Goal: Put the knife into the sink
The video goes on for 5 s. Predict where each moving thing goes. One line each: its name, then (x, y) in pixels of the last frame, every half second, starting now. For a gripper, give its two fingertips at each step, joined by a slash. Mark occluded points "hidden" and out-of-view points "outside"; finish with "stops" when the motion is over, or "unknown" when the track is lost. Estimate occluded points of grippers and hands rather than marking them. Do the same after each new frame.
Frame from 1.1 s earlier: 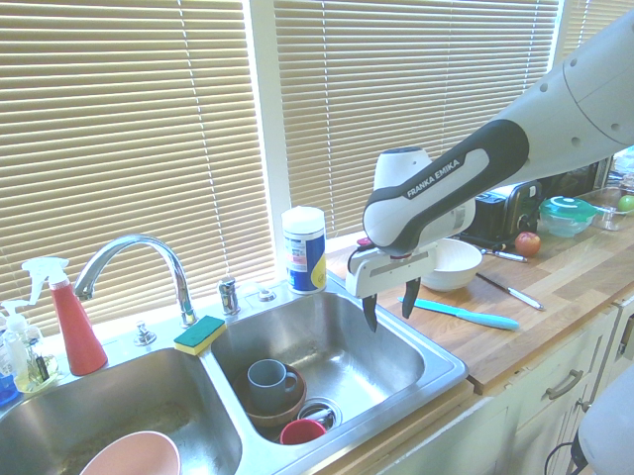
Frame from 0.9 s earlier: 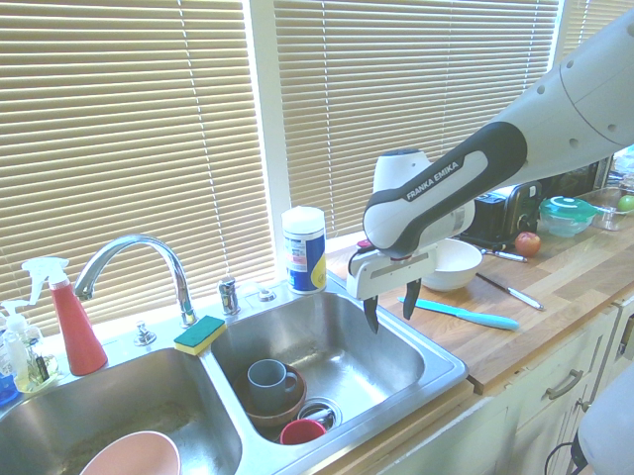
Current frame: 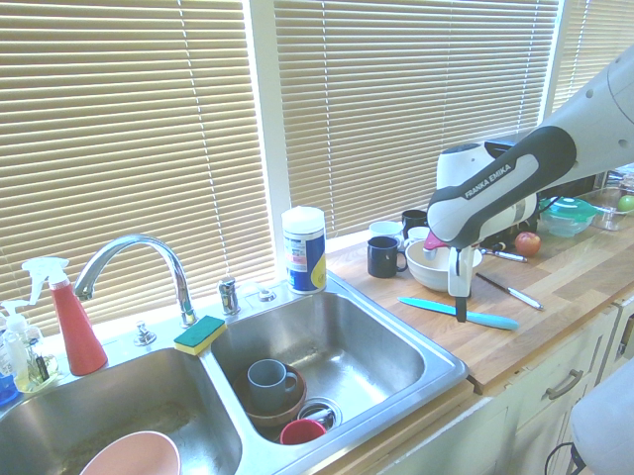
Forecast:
blue knife: (461, 314) (461, 314) (461, 314) (461, 314) (461, 313) (462, 312) (461, 311) (455, 282) (428, 260) (384, 280) (344, 336)
robot gripper: (462, 322)/(462, 299) (466, 331)/(469, 309) (457, 325)/(466, 305) (460, 325)/(468, 308) (465, 321)/(471, 311) (468, 320)/(473, 312) (467, 319)/(472, 311) (457, 288)/(465, 280) (427, 268)/(438, 258) (380, 289)/(394, 279) (338, 342)/(354, 332)

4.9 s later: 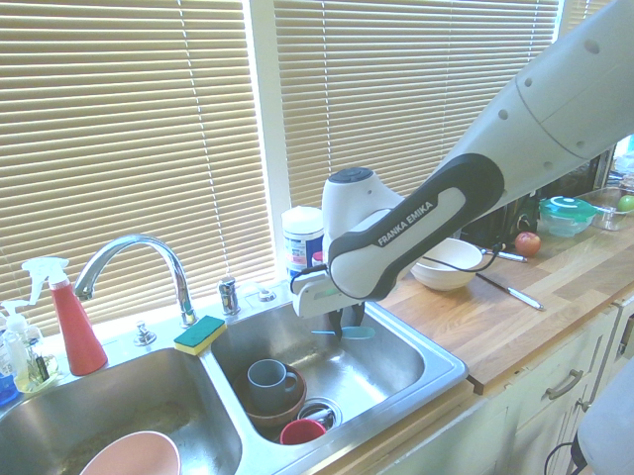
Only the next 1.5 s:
blue knife: (345, 332) (337, 358) (337, 379) (341, 397)
robot gripper: (339, 338)/(356, 329) (332, 366)/(346, 357) (333, 387)/(346, 377) (337, 407)/(349, 401)

